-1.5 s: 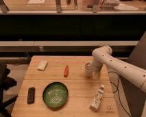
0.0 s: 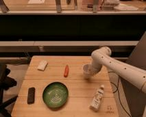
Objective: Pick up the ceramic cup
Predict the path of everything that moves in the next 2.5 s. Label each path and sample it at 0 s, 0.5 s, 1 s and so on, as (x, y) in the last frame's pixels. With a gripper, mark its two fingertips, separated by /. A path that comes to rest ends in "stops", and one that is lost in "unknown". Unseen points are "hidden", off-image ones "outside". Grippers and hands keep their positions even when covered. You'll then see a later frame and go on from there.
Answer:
white ceramic cup: (88, 71) (87, 71) (86, 70) (86, 69) stops
robot's right gripper: (91, 76)/(91, 75) (91, 74)/(91, 73) (91, 73)/(90, 72) (91, 73)/(90, 72) (90, 72)/(90, 71) (90, 71)/(89, 71)

